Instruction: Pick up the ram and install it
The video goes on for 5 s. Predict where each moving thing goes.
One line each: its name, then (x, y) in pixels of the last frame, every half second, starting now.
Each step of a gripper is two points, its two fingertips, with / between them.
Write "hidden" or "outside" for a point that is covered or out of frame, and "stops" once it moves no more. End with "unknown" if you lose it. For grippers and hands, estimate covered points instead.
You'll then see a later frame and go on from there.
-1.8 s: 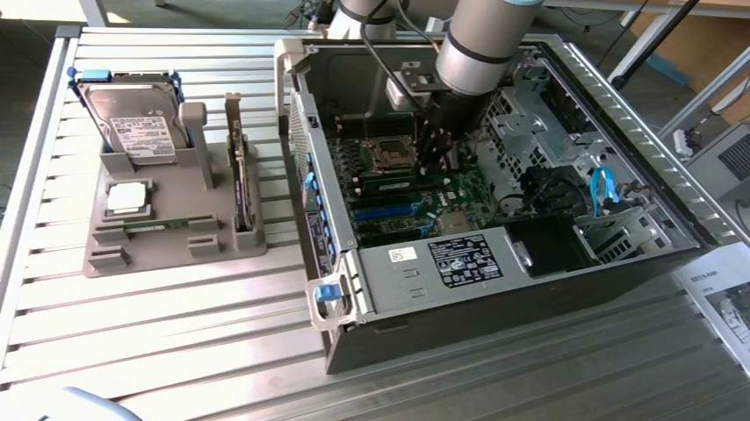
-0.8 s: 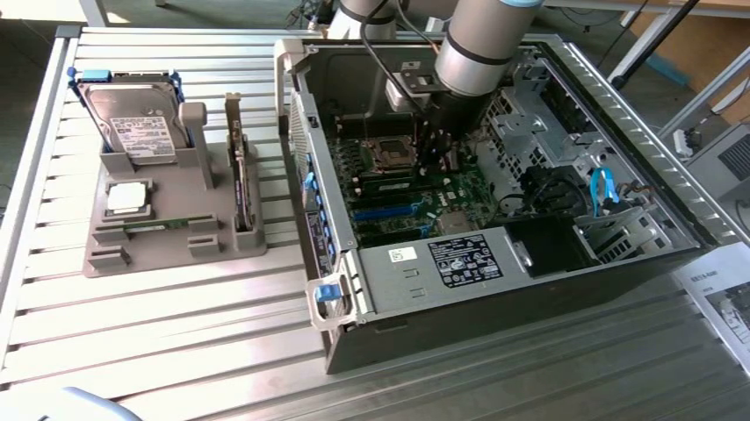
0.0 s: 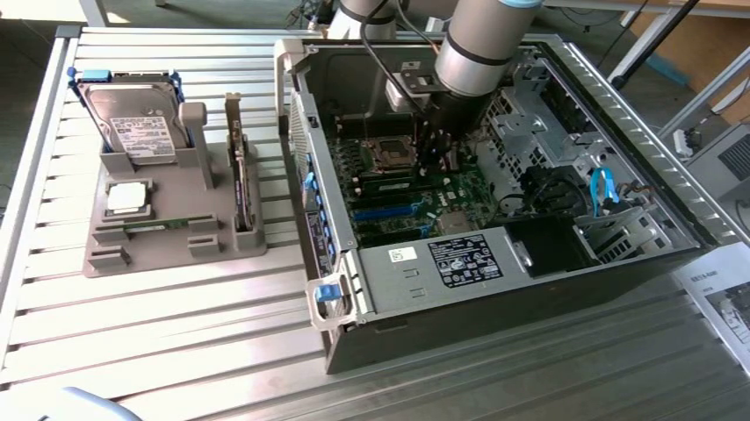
black robot gripper: (416, 184)/(415, 178) (417, 181)/(415, 173) (418, 179)/(416, 169) (420, 177)/(416, 165) (421, 171)/(417, 160) (422, 168)/(419, 156) (423, 165)/(419, 155) (423, 163)/(420, 154) stops

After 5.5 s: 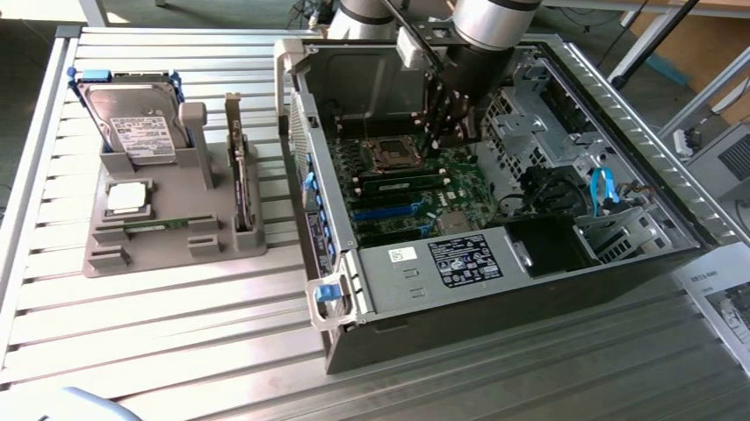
black robot gripper: (424, 158)/(423, 153) (423, 161)/(422, 156) (423, 164)/(421, 159) (422, 166)/(421, 161) (421, 169)/(420, 164) stops

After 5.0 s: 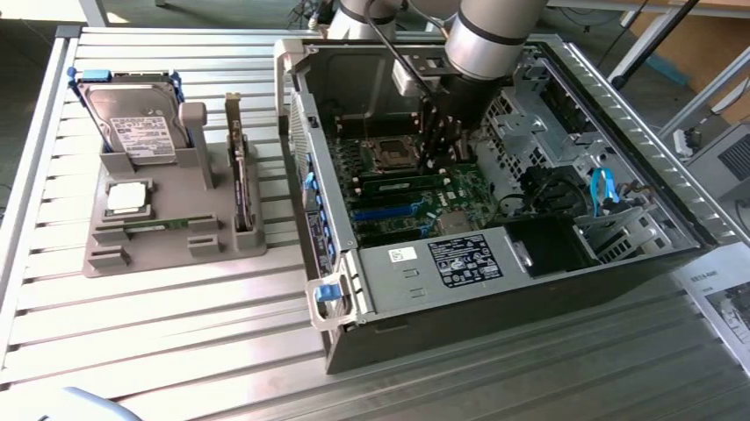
black robot gripper: (420, 174)/(418, 170) (424, 165)/(423, 160) (429, 153)/(428, 149) (433, 146)/(431, 141) (435, 141)/(434, 137) (436, 139)/(434, 134) stops

